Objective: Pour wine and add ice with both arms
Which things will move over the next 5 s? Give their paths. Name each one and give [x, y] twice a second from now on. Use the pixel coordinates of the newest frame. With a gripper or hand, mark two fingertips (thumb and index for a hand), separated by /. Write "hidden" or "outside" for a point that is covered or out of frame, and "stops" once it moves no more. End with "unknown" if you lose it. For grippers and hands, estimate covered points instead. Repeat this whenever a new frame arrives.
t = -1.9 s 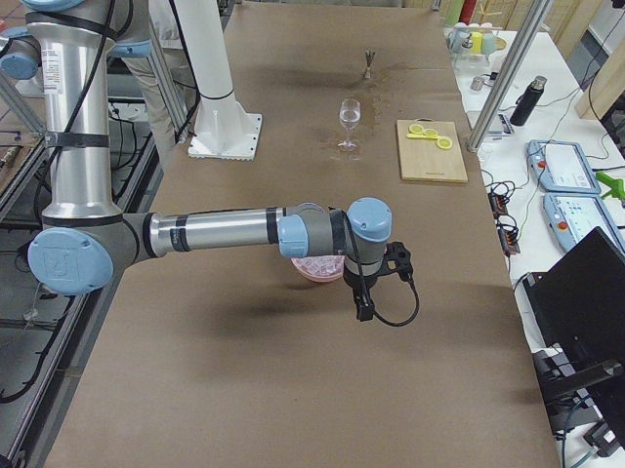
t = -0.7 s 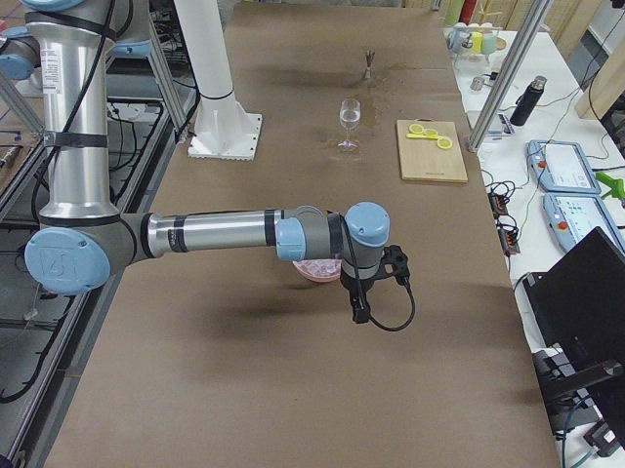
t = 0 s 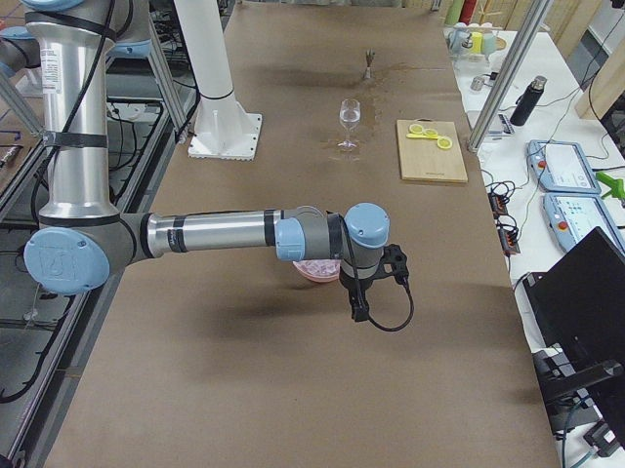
robot's left gripper: outside outside outside outside outside outside [371, 1]/[363, 5] [379, 18]/[370, 25] [377, 34]/[368, 41] [374, 43]/[364, 50] [369, 53]/[359, 59]

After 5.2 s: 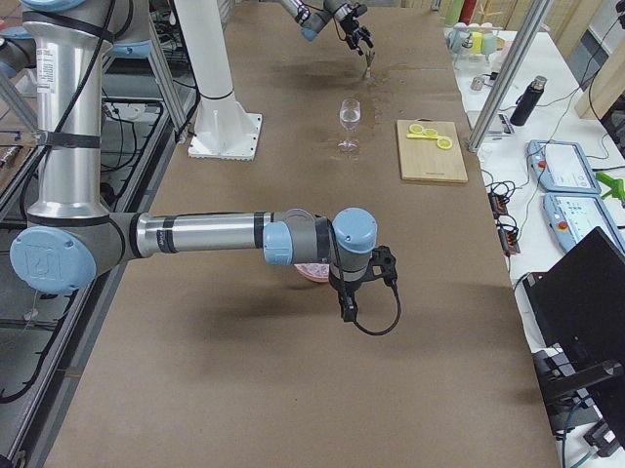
robot's left gripper: [370, 52]/[361, 59] [371, 59]/[362, 67] [372, 60]/[363, 68] [373, 65]/[364, 73] [370, 69]/[363, 76] [369, 69]/[364, 75] [370, 68]/[365, 73] [371, 68]/[366, 73] [372, 68]/[367, 73] stops

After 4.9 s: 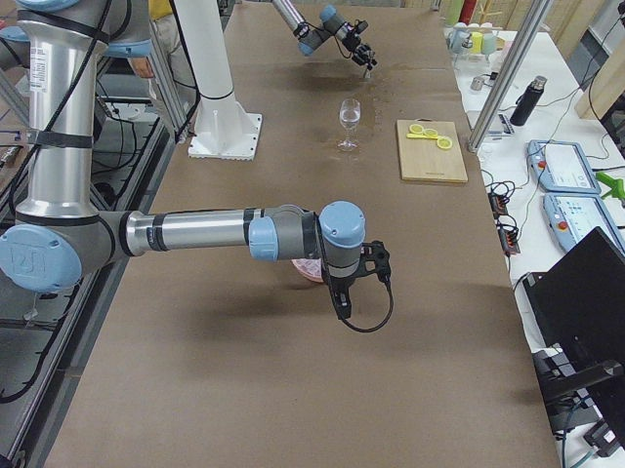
steel jigger: [369, 64] [371, 62] [373, 59] [375, 57] [380, 56] [384, 55] [370, 69] [356, 82] [353, 85] stops
hand on the right: [153, 74]/[149, 78] [139, 103]/[135, 107] [125, 132]/[120, 136] [111, 161]/[106, 165] outside outside outside [54, 313]/[45, 326] [44, 358]/[36, 369] [32, 410]/[25, 420] [39, 410]/[35, 420]
robot's left gripper: [375, 68]/[371, 72] [375, 69]/[373, 71] [376, 67]/[375, 69] [382, 65]/[380, 67] [386, 66]/[384, 68] [389, 64]/[387, 66] [374, 79]/[371, 81] [360, 92]/[357, 94] [360, 93]/[357, 96] stops
robot's right gripper: [334, 280]/[341, 313] [334, 280]/[341, 313] [335, 280]/[341, 313] [336, 279]/[343, 312] [338, 277]/[346, 310] [336, 277]/[344, 310] [339, 272]/[347, 304] stops

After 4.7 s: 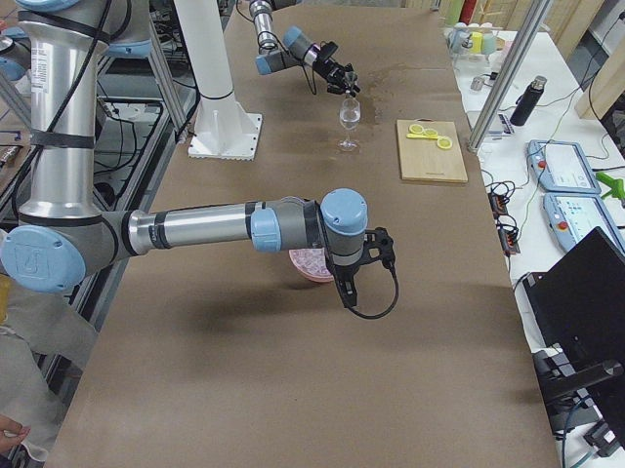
steel jigger: [352, 86] [353, 86] [354, 86] [356, 85] [358, 84] [359, 85] stops
hand on the right: [28, 428]/[21, 438] [44, 401]/[42, 410] [54, 369]/[52, 379] [51, 328]/[46, 341] [51, 303]/[44, 317] [56, 298]/[49, 312] outside outside outside outside outside
robot's left gripper: [359, 95]/[356, 99] [360, 95]/[357, 99] [363, 94]/[360, 99] [367, 92]/[364, 97] [369, 91]/[366, 96] [370, 91]/[367, 96] stops

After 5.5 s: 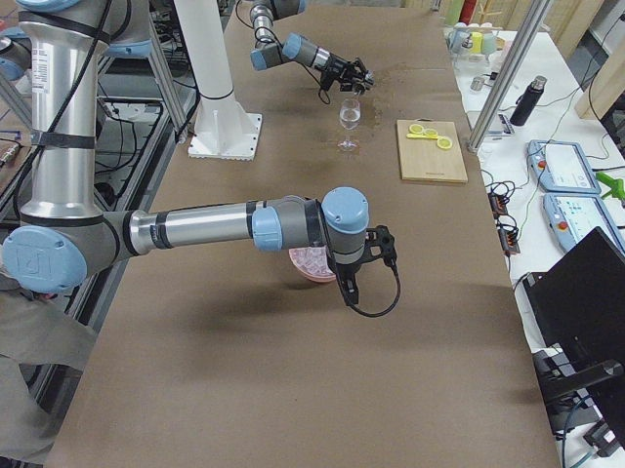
steel jigger: [363, 84] [363, 77] [362, 70] [361, 64] [373, 55] [385, 48] [381, 48] [382, 44] [384, 43] [387, 44] [388, 45]
robot's left gripper: [372, 87]/[370, 91] [372, 84]/[370, 89] [372, 76]/[369, 81] [372, 68]/[370, 74] [377, 65]/[376, 69] [389, 57]/[388, 60] [385, 56]/[385, 58] [384, 50]/[384, 52] [389, 47]/[390, 49] [392, 50]/[392, 52] [391, 51]/[392, 54]
robot's right gripper: [340, 267]/[349, 300] [340, 267]/[349, 300] [340, 266]/[349, 299] [347, 269]/[355, 301] [352, 265]/[361, 297] [355, 255]/[366, 285] [358, 236]/[371, 264] [360, 229]/[375, 255] [361, 226]/[376, 252] [359, 224]/[374, 250] [358, 222]/[372, 248]

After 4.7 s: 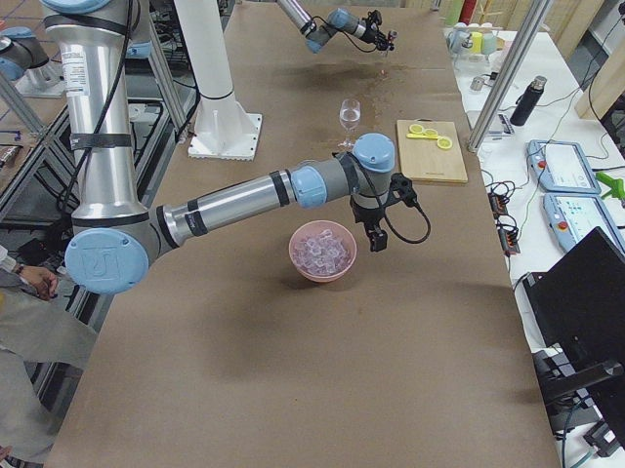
hand on the right: [57, 282]/[52, 297] [55, 281]/[51, 297] [54, 281]/[51, 296] [54, 280]/[50, 295] [52, 286]/[46, 301] [50, 297]/[43, 312] [48, 309]/[40, 323] [47, 319]/[39, 333] [46, 330]/[37, 344] [37, 365]/[28, 379] [24, 408]/[16, 423]
robot's left gripper: [392, 51]/[392, 53] [391, 51]/[392, 54] [390, 50]/[392, 56] [389, 51]/[390, 58] [380, 46]/[381, 56] [366, 35]/[365, 42] [355, 24]/[356, 27] [349, 26]/[349, 29] [349, 23]/[346, 28] [348, 15]/[344, 21] [348, 6]/[344, 12]
robot's right gripper: [359, 224]/[374, 250] [357, 221]/[372, 247] [354, 218]/[368, 244] [352, 218]/[366, 243] [352, 218]/[367, 244] [355, 219]/[368, 245] [344, 221]/[353, 246] [320, 234]/[328, 258] [312, 235]/[319, 260] stops

